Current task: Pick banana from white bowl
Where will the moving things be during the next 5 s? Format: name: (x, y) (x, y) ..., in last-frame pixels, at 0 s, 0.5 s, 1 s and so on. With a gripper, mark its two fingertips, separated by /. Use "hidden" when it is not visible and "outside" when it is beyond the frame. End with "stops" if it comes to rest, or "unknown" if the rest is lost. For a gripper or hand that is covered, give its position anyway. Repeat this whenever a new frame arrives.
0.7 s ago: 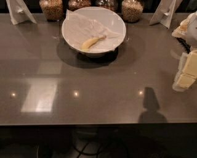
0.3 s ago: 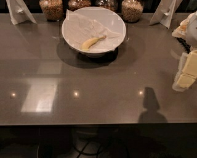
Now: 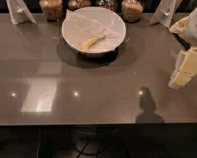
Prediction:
robot gripper: (173, 86)/(170, 30) (144, 74)/(143, 15) (126, 64)/(125, 5) (116, 57)/(116, 0) (115, 52)/(112, 0) (111, 45)/(104, 0) (100, 39)/(87, 0) (99, 39)/(86, 0) (93, 40)/(77, 5) (89, 42)/(72, 13) (88, 43)/(76, 23)

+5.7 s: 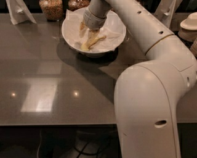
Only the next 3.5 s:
robot gripper: (87, 46)/(81, 36) (89, 47)/(82, 37) (91, 48)/(83, 38) (92, 48)/(83, 39) (91, 48)/(83, 39) (89, 47)/(83, 40) (89, 47)/(83, 40) (90, 46)/(84, 39)

